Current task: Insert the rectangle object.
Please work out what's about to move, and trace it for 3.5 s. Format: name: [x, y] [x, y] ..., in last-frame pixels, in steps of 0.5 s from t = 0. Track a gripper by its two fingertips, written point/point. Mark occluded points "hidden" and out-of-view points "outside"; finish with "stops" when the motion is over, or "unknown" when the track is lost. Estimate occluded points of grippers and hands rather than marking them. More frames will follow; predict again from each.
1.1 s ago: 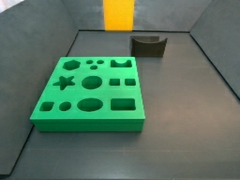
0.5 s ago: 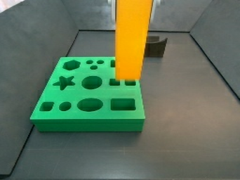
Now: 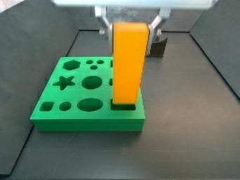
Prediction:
orange rectangular block: [128, 62] [127, 73] [125, 71] [124, 70] [122, 70] [122, 70] [123, 70] [124, 71]
robot gripper: [111, 54]/[148, 55] [108, 65]/[146, 65] [107, 61]/[144, 62] [106, 61]/[142, 62] [105, 61]/[141, 62] [104, 61]/[141, 62] [105, 63]/[142, 64] [106, 64]/[143, 65]

